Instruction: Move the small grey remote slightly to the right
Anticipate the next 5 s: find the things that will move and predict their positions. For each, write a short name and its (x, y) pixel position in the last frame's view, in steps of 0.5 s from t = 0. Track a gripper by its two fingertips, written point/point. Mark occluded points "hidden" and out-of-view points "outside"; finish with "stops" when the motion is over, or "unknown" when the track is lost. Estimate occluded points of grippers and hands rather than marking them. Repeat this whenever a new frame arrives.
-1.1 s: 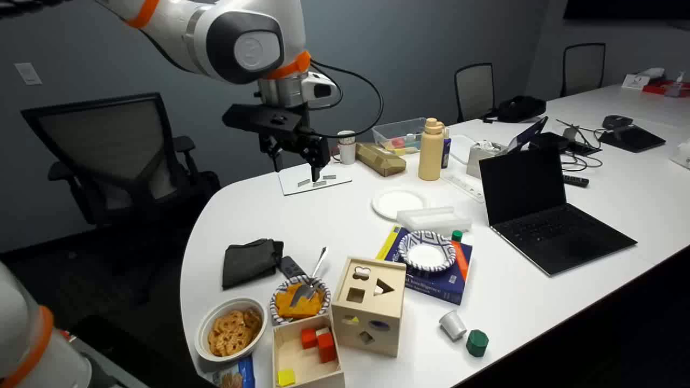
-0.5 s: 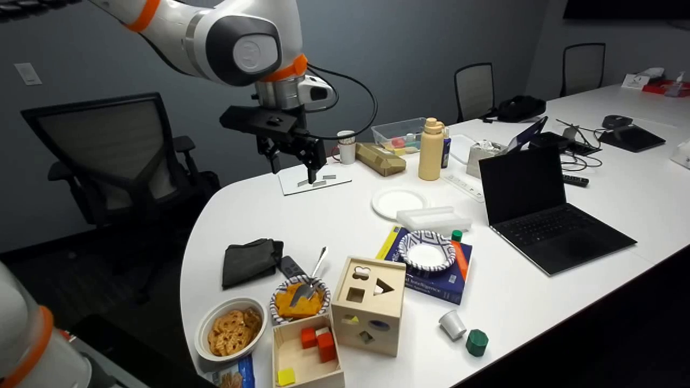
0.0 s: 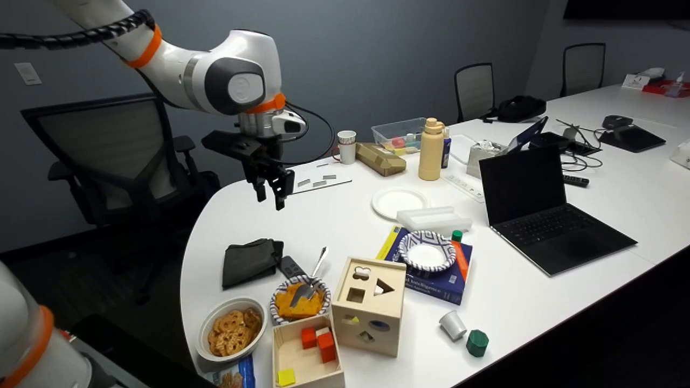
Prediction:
gripper: (282, 208)/(263, 200) (272, 230)/(270, 229) (278, 247)/(278, 247) (285, 259)/(285, 259) (294, 264)/(294, 264) (300, 269)/(300, 269) stops

